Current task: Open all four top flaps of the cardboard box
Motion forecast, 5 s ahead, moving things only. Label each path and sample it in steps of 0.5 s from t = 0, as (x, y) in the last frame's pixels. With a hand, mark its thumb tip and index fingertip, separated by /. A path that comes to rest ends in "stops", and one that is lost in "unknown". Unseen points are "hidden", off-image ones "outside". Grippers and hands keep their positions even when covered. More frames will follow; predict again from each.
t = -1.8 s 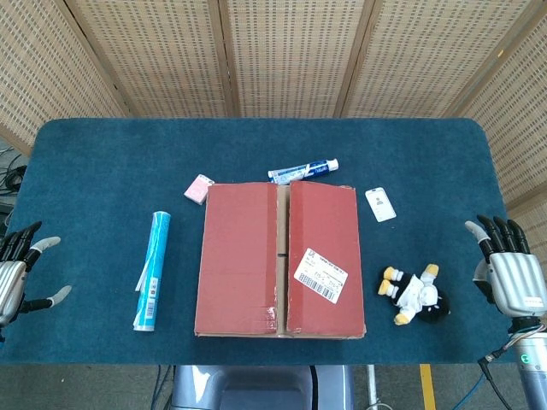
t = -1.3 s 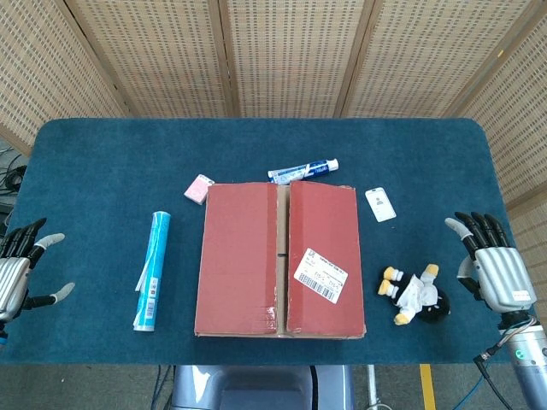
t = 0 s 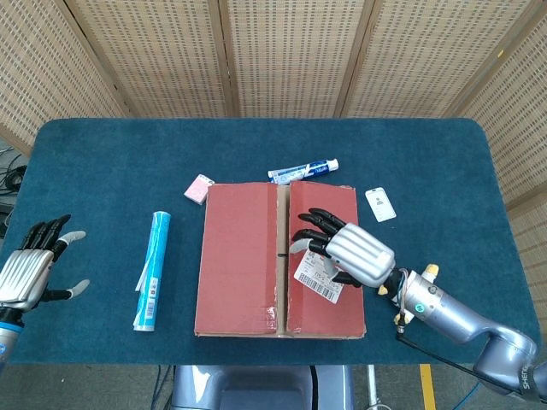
red and brown cardboard box: (280, 260) (280, 260) (280, 260) (280, 260) (280, 259) (280, 258) (281, 257) (285, 257) (298, 257) (307, 258) (291, 261)
left robot hand: (89, 281)/(85, 233) (91, 281)/(87, 234) (91, 283)/(89, 236) (92, 282)/(89, 236) (92, 282)/(90, 236) (92, 281)/(90, 235) (94, 281)/(92, 235) (96, 280)/(94, 234) (98, 281)/(97, 234) (101, 282)/(100, 234) (110, 280)/(113, 229)
right robot hand: (327, 259)/(290, 249) (319, 262)/(279, 253) (315, 260)/(280, 256) (317, 259)/(286, 257) (323, 254)/(295, 254) (337, 248)/(309, 245) (354, 236)/(329, 232) (372, 222)/(349, 219) (394, 214)/(373, 208) (417, 209)/(396, 200) (427, 209)/(401, 197)

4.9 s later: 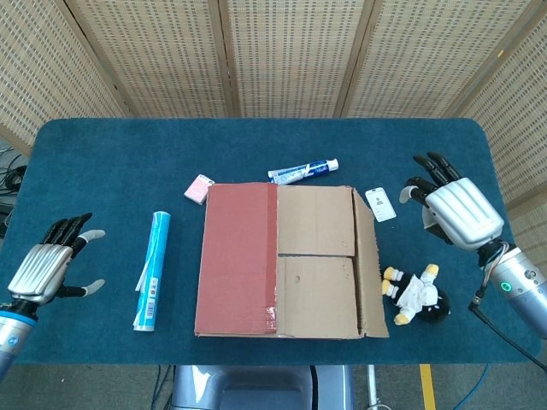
left robot hand: (104, 281)/(105, 232) (137, 277)/(152, 222) (180, 278)/(208, 225) (228, 283)/(255, 239) (276, 284)/(291, 263) (290, 282)/(298, 268) (290, 280)/(288, 270) (286, 275)/(280, 263) (283, 263)/(275, 253) (259, 262)/(252, 250) (222, 264)/(216, 249)
right robot hand: (426, 208)/(402, 202) (432, 216)/(406, 187) (438, 229)/(421, 193) (443, 241)/(429, 203) (444, 245)/(432, 208) (449, 246)/(437, 208) (452, 246)/(440, 208) (452, 246)/(441, 208) (452, 245)/(441, 207) (448, 244)/(437, 205) (445, 243)/(433, 205)

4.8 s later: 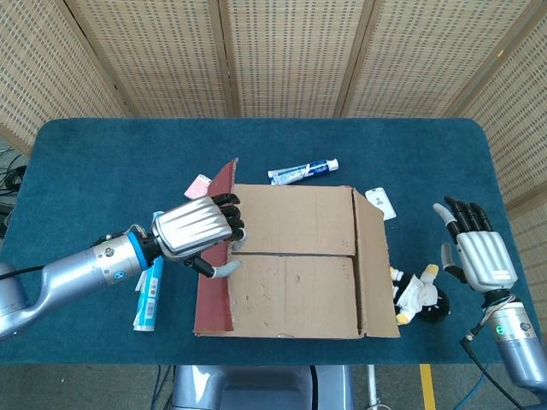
red and brown cardboard box: (295, 258) (284, 257) (263, 261) (269, 261) (273, 261) (273, 261) (273, 261) (273, 261) (273, 260) (273, 260) (273, 256)
left robot hand: (240, 263)/(233, 249) (195, 265)/(191, 249) (163, 261)/(159, 249) (183, 254)/(192, 220) (203, 253)/(223, 206) (220, 258)/(243, 210) (228, 259)/(249, 208) (230, 255)/(251, 205) (231, 250)/(250, 198) (223, 231)/(242, 172) (217, 189)/(228, 128)

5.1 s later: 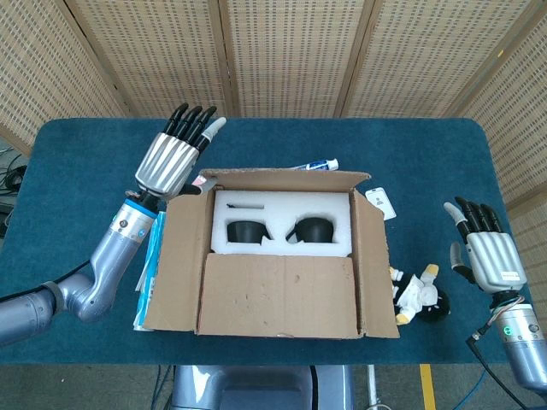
red and brown cardboard box: (273, 255) (275, 238) (274, 254) stops
left robot hand: (216, 179)/(225, 120) (209, 158)/(215, 101) (215, 174)/(216, 114) (223, 217)/(218, 189) (234, 249)/(231, 225) (243, 267)/(238, 243) (245, 278)/(241, 253) (245, 281)/(242, 255) (242, 282)/(247, 261) (238, 294)/(258, 287) (207, 341)/(244, 350)

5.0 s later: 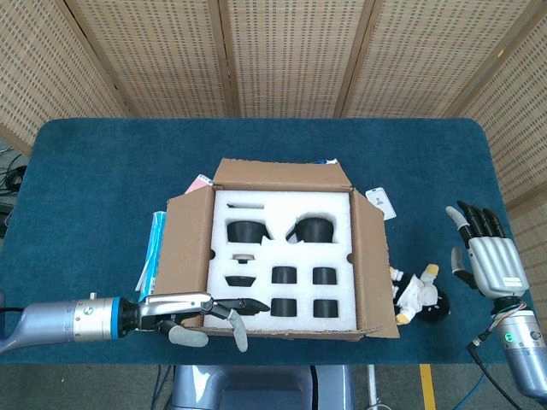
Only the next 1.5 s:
red and brown cardboard box: (274, 253) (275, 258) (275, 274) (275, 275)
left robot hand: (207, 341)/(244, 350) (202, 360)/(232, 379) (195, 371)/(230, 386) (193, 343)/(222, 336)

